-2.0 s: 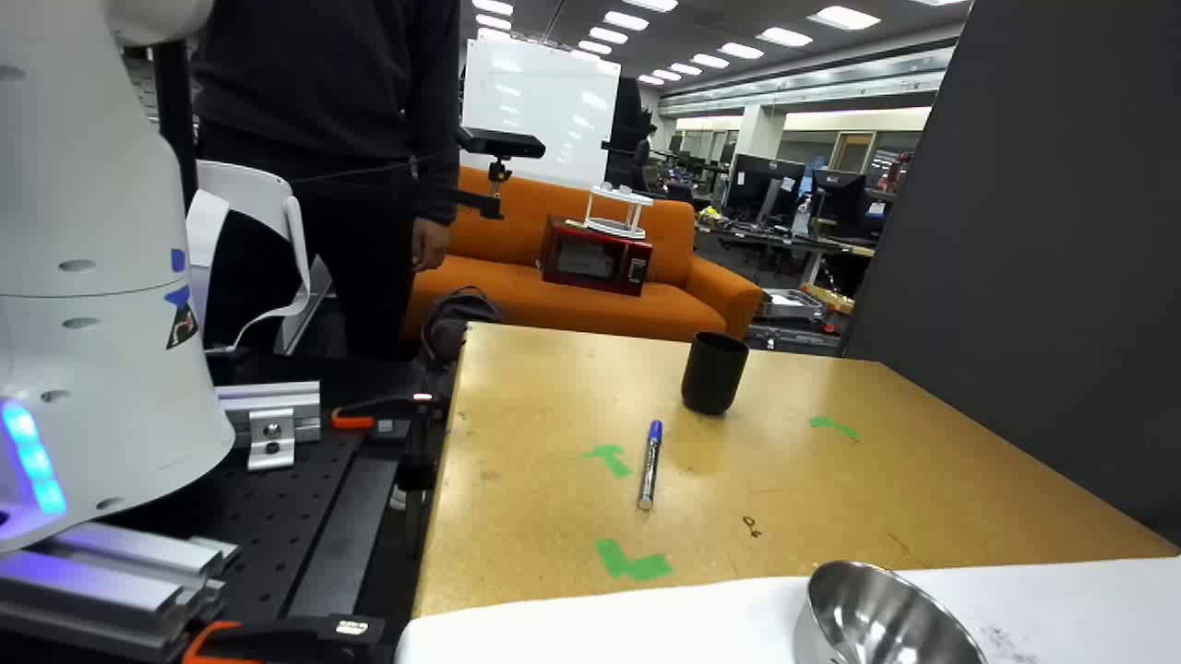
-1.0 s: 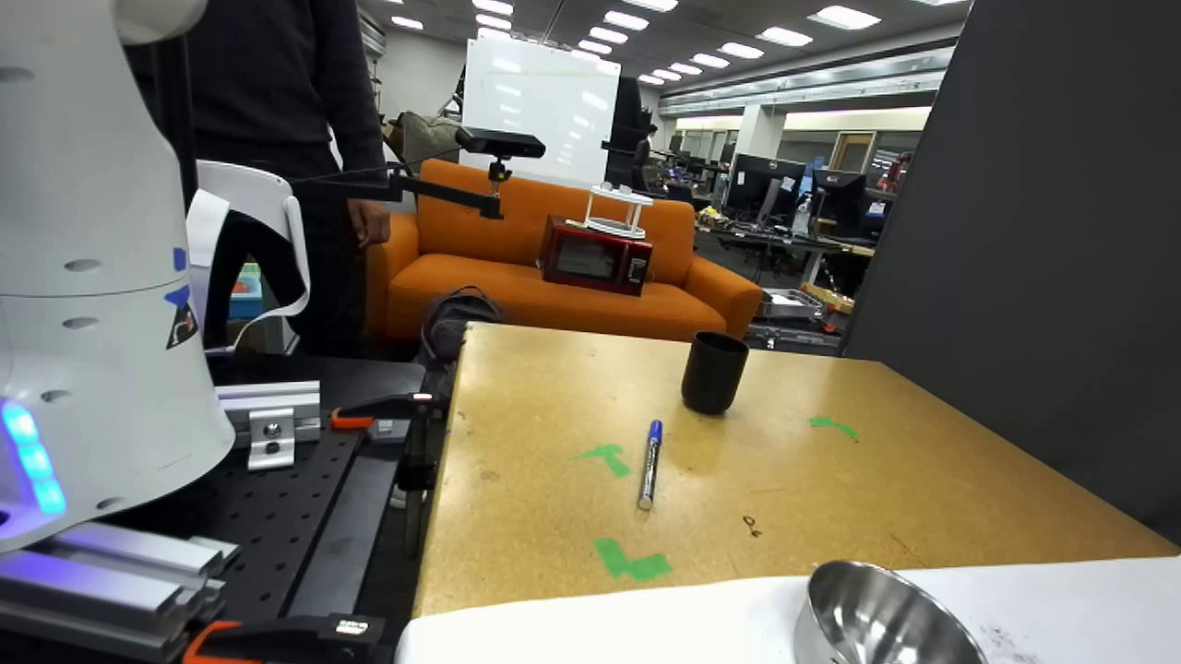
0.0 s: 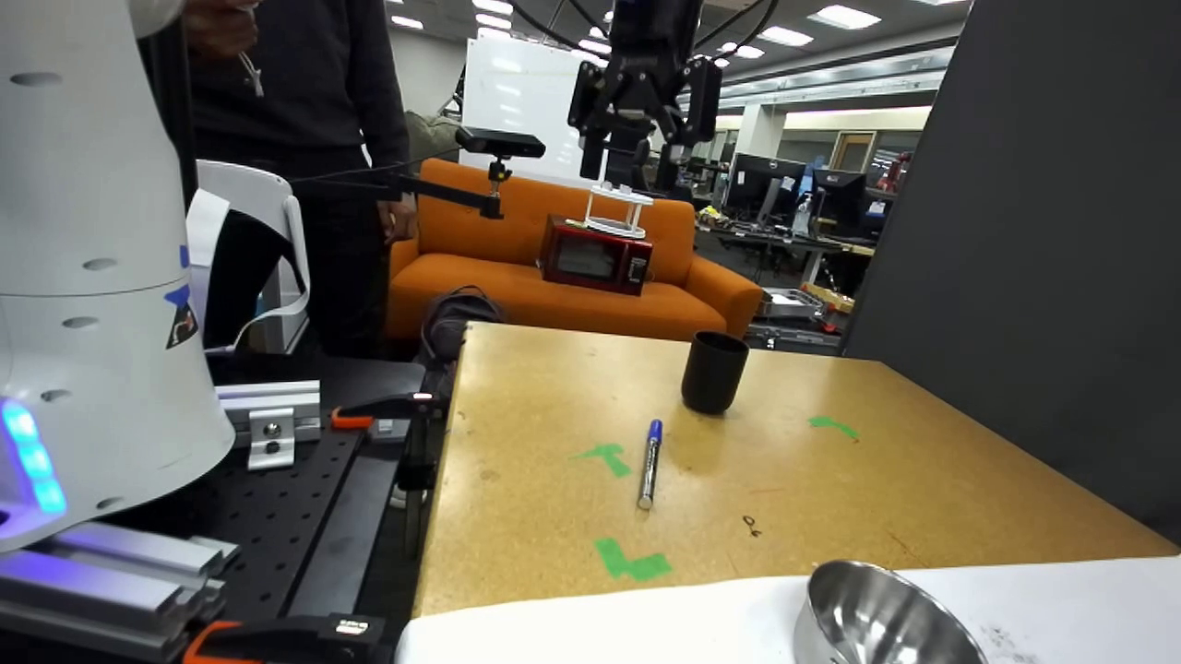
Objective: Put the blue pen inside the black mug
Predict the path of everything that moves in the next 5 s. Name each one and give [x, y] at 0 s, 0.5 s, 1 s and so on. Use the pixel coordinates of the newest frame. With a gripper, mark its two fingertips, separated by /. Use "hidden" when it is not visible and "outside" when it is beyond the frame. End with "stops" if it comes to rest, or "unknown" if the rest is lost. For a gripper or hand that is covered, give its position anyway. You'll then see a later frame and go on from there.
gripper: [667, 191]/[595, 180] [682, 227]/[607, 212] [684, 232]/[609, 216] [697, 286]/[619, 268] [693, 375]/[619, 352] [687, 385]/[620, 366] [689, 383]/[621, 364] [691, 401]/[624, 384] [695, 447]/[627, 431] [690, 453]/[634, 440] [681, 449]/[660, 444]

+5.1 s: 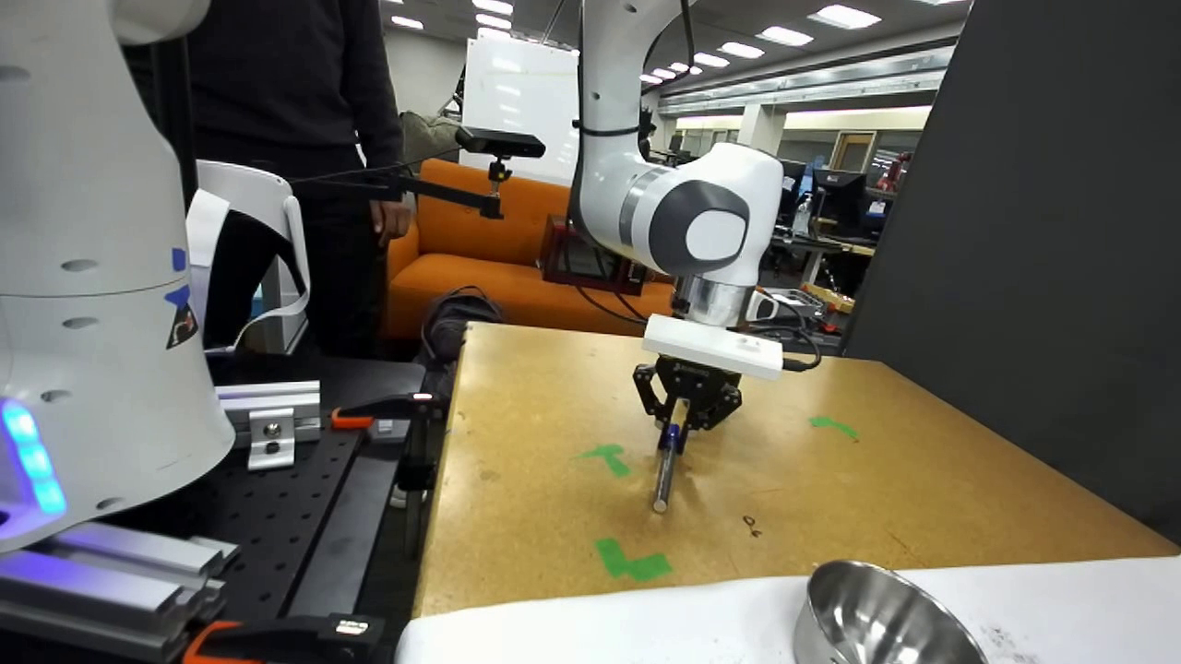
blue pen: [666, 469] [682, 432] [718, 382] [730, 348] [722, 325] [714, 302] [715, 293] [718, 288] [721, 283] [737, 301] [753, 295]
gripper: [677, 448]/[664, 444] [685, 425]/[672, 421] [728, 361]/[714, 357] [737, 305]/[723, 301] [727, 307]/[713, 303] [723, 283]/[710, 278] [741, 240]/[728, 237] [725, 243]/[713, 240] [730, 250]/[719, 248] [734, 252]/[723, 250] [768, 281]/[756, 279]

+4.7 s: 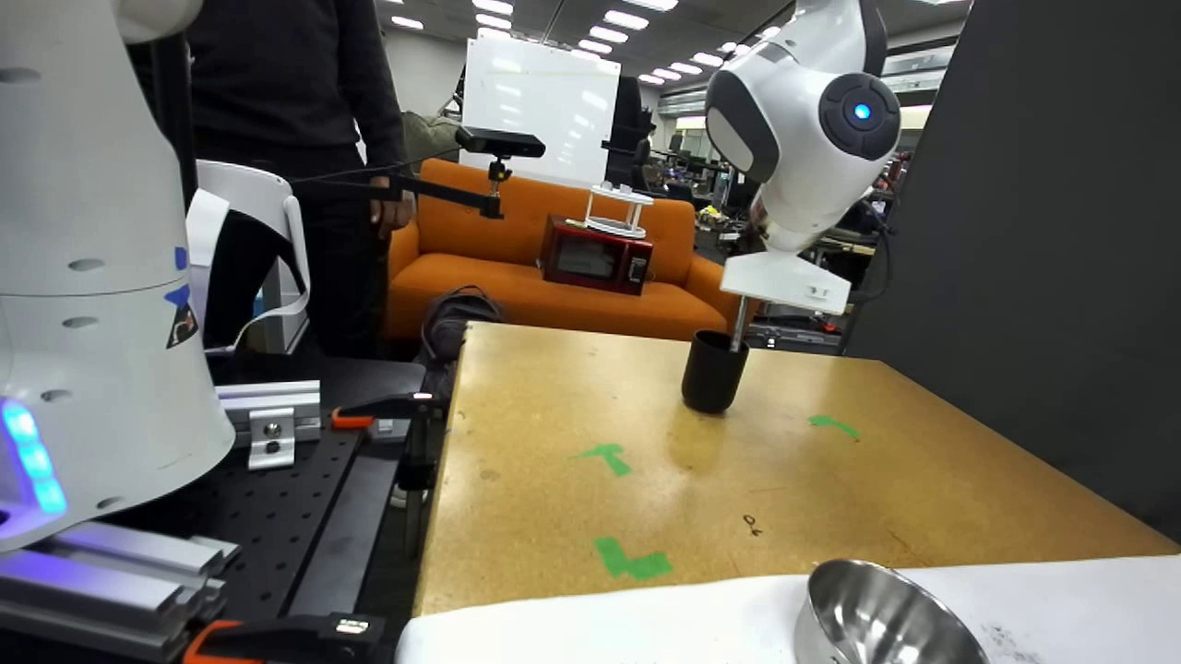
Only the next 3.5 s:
blue pen: [744, 308] [758, 289] [752, 276] [739, 301] [720, 306] [713, 316] [716, 324] [720, 331]
gripper: [750, 276]/[739, 274] [766, 257]/[754, 255] [758, 237]/[747, 236] [750, 265]/[738, 263] [731, 277]/[719, 274] [723, 294]/[710, 290] [749, 288]/[706, 277] [787, 242]/[727, 231]

